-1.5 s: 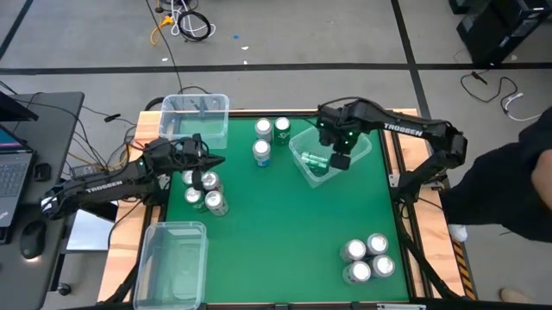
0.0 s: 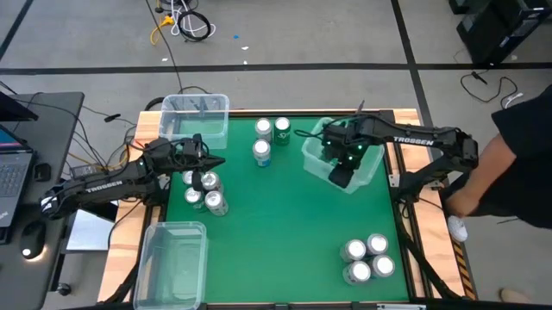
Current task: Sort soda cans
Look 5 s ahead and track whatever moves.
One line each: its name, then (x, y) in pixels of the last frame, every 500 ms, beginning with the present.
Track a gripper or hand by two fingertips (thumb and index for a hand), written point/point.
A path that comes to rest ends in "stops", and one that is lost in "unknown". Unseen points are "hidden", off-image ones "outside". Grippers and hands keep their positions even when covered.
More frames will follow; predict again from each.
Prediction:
green soda can: (333, 155) (329, 159) (324, 164) (323, 164) (323, 164) (324, 164) (324, 162) (324, 158) (327, 157) stops
hand on the left: (448, 205)/(455, 216) (453, 198)/(461, 210) (458, 191)/(466, 203) (458, 187)/(466, 198) (466, 189)/(474, 201) (464, 185)/(471, 196) (470, 192)/(478, 204) (469, 195)/(477, 207) (466, 191)/(474, 203) (462, 184)/(470, 195) outside
robot's right gripper: (340, 179)/(342, 176) (326, 182)/(329, 179) (328, 150)/(331, 142) (329, 164)/(330, 162) (331, 176)/(330, 165) (330, 164)/(329, 159) (328, 170)/(328, 169) (324, 160)/(324, 160) (329, 158)/(329, 158) (331, 156)/(331, 155) (332, 165)/(333, 153)

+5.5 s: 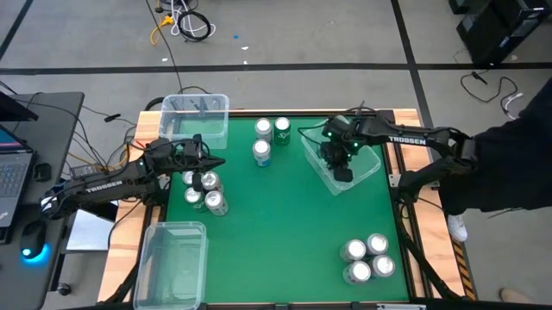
clear plastic bin: (341, 156) (343, 155) (343, 154) (342, 153) (341, 150) (339, 144) stops
green soda can: (330, 156) (332, 155) (333, 155) (332, 154) (331, 149) (330, 139) (329, 131) stops
hand on the left: outside outside outside outside outside outside outside outside (454, 79)/(458, 89) (473, 125)/(483, 135) (473, 188)/(482, 197)
robot's right gripper: (329, 170)/(328, 167) (329, 173)/(329, 173) (333, 162)/(333, 162) (334, 167)/(334, 167) (337, 163)/(337, 163) (335, 142)/(335, 142) (334, 123)/(334, 123) (337, 116)/(337, 116) (312, 105)/(314, 101) (284, 126)/(289, 116) (273, 128)/(280, 114)

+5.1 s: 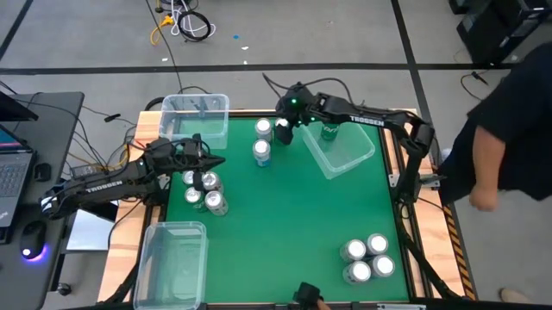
green soda can: (282, 131) (282, 131) (282, 131) (281, 129) (282, 122) (294, 116) (307, 110) (317, 107) (317, 118) (317, 123) (317, 129)
hand on the left: (472, 201)/(481, 210) (444, 191)/(454, 202) (453, 183)/(462, 195) (462, 181)/(472, 192) (456, 171)/(464, 183) outside outside outside outside outside outside
robot's right gripper: (273, 129)/(280, 114) (278, 129)/(286, 115) (277, 131)/(285, 116) (277, 133)/(283, 121) (272, 120)/(279, 108) (279, 101)/(289, 87) (297, 101)/(307, 88) (314, 110)/(324, 97) (313, 117)/(324, 107) (312, 123)/(324, 114) (311, 128)/(322, 120)

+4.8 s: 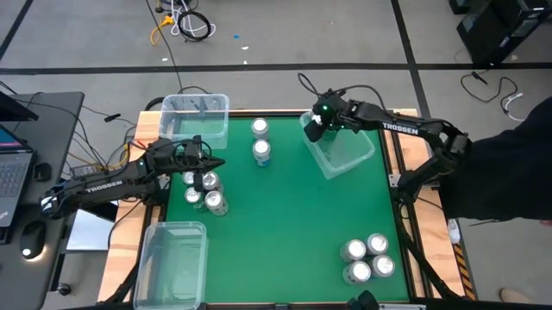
clear plastic bin: (337, 141) (336, 142) (336, 142) (336, 142) (332, 144) (332, 144) (333, 142) (337, 134) (348, 121) (347, 115) (354, 121)
green soda can: (329, 127) (329, 127) (329, 127) (329, 127) (327, 130) (327, 130) (328, 128) (329, 123) (328, 115) (329, 115) (336, 116)
green soda can: (317, 127) (317, 132) (317, 132) (316, 133) (312, 133) (312, 133) (314, 133) (318, 132) (326, 130) (331, 130) (335, 131)
hand on the right: (544, 220)/(541, 222) (546, 218)/(542, 220) (530, 217)/(525, 222) (543, 220)/(539, 225) (543, 216)/(540, 221) outside outside outside outside outside outside
robot's right gripper: (310, 125)/(322, 117) (310, 130)/(322, 121) (309, 130)/(322, 121) (308, 130)/(321, 120) (302, 127)/(313, 116) (306, 149)/(306, 148) (316, 173)/(316, 173) (339, 156)/(339, 156) (352, 138)/(352, 138) (357, 138)/(357, 138) (357, 150)/(357, 150)

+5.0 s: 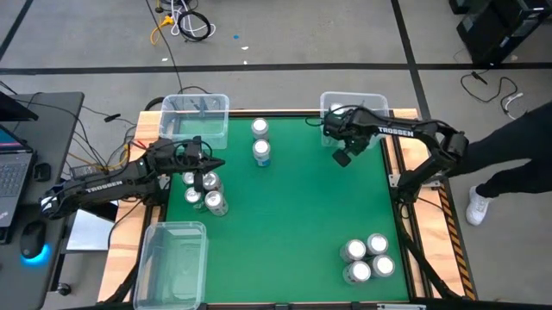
robot's right gripper: (357, 150)/(357, 150) (359, 142)/(359, 142) (359, 142)/(359, 142) (334, 136)/(334, 136) (321, 132)/(321, 132) (330, 133)/(330, 133) (331, 135)/(331, 135) (371, 146)/(371, 146) (376, 147)/(376, 147) (377, 139)/(377, 139) (380, 137)/(380, 137)

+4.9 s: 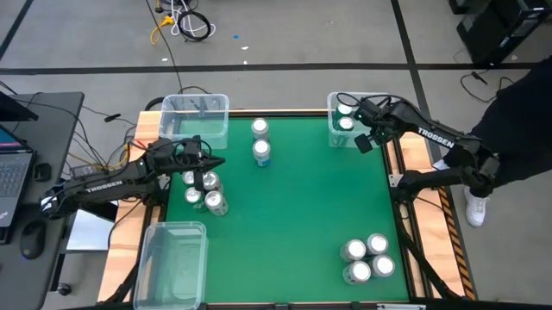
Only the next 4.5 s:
silver and blue can: (261, 153) (261, 153) (261, 153) (261, 153) (261, 153) (261, 153) (263, 154) (268, 156) (259, 139) (220, 116)
hand on the left: outside (512, 64)/(519, 77) (482, 90)/(487, 102) (458, 103)/(462, 114) (457, 86)/(461, 97) (463, 100)/(467, 111) (483, 115)/(487, 125) (505, 117)/(510, 127) (514, 119)/(519, 128) (516, 122)/(520, 131)
robot's left gripper: (225, 160)/(225, 160) (225, 160)/(225, 160) (231, 151)/(231, 152) (252, 151)/(252, 155) (256, 142)/(261, 156) (255, 141)/(263, 158) (260, 143)/(269, 159) (267, 145)/(273, 157) (259, 127)/(266, 141) (210, 101)/(223, 112)
robot's right gripper: (380, 137)/(380, 137) (379, 137)/(380, 137) (376, 139)/(381, 136) (370, 138)/(376, 135) (368, 140)/(373, 136) (365, 139)/(370, 136) stops

